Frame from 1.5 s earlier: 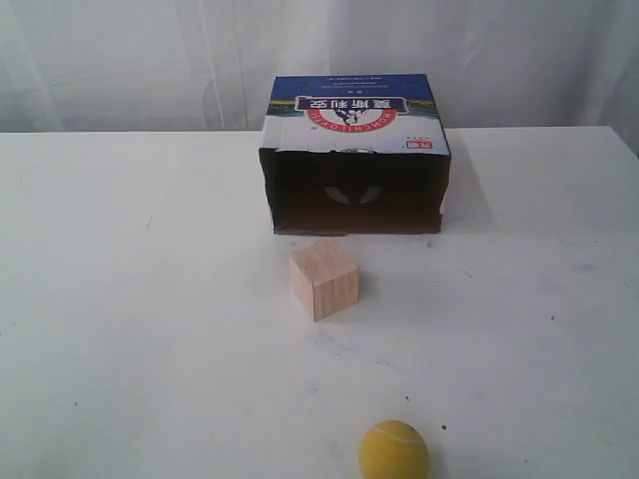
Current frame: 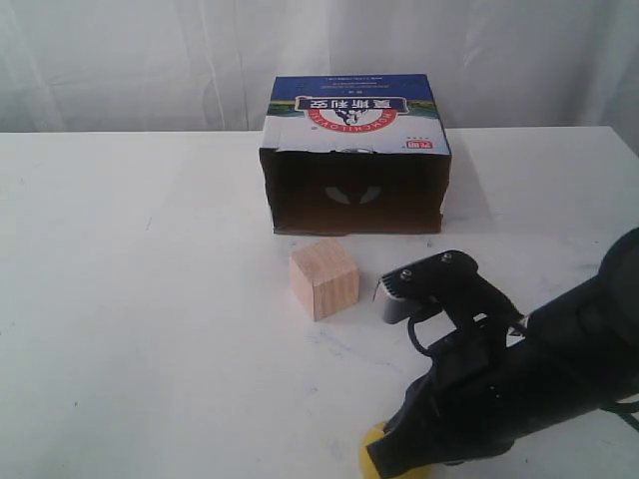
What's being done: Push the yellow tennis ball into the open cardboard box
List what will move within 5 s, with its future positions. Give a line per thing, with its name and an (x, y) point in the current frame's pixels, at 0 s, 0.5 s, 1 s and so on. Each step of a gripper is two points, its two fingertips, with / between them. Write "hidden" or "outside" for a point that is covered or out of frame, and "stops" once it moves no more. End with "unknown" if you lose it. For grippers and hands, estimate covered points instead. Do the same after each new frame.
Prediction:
yellow tennis ball: (394, 454) (398, 450) (414, 430) (412, 422) (399, 424) (429, 408) (459, 394) (460, 370) (461, 347) (456, 325) (448, 313)
robot's right gripper: (393, 443)/(393, 443) (399, 438)/(399, 438) (425, 352)/(425, 352) (432, 360)/(432, 360) (388, 411)/(388, 411) (442, 340)/(442, 340) (452, 389)/(452, 389) (439, 367)/(439, 367) (440, 295)/(440, 295) (455, 308)/(455, 308) (442, 274)/(442, 274)

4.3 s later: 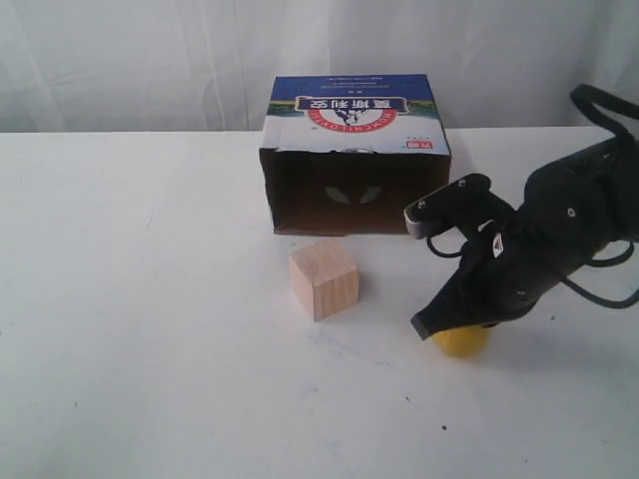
yellow tennis ball: (460, 329) (451, 318) (445, 303) (441, 279) (412, 218) (374, 162) (348, 154) (321, 149) (299, 157) (305, 156) (310, 156)
robot's right gripper: (464, 320)/(464, 320) (445, 292)/(445, 292) (461, 249)/(461, 249) (462, 321)/(462, 321) (405, 156)/(405, 156) (421, 228)/(421, 228) (466, 235)/(466, 235) (540, 253)/(541, 253) (627, 319)/(627, 319) outside outside

